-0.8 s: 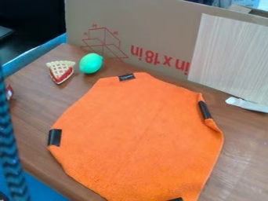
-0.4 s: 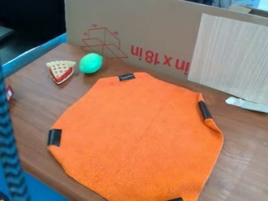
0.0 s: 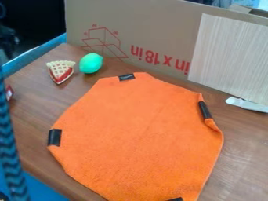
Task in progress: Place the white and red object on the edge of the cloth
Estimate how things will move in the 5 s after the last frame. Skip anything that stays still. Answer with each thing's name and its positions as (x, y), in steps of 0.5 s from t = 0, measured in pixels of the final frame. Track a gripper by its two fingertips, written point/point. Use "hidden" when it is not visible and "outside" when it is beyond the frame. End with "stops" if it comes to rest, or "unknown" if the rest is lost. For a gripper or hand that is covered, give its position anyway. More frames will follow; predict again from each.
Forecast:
red and white pie slice: (61, 71) (61, 71) (61, 71) (62, 70) (61, 70) (60, 69) (58, 67) (61, 66) (68, 72) (89, 104) (102, 109)
black robot gripper: (0, 61)/(10, 58) (19, 65)/(39, 64) (38, 66)/(65, 66) (49, 68)/(75, 68) (50, 74)/(75, 73) (47, 73)/(71, 73) (46, 69)/(67, 70) (49, 68)/(70, 68) (54, 72)/(76, 72) (66, 88)/(78, 89) (74, 95)/(82, 96)

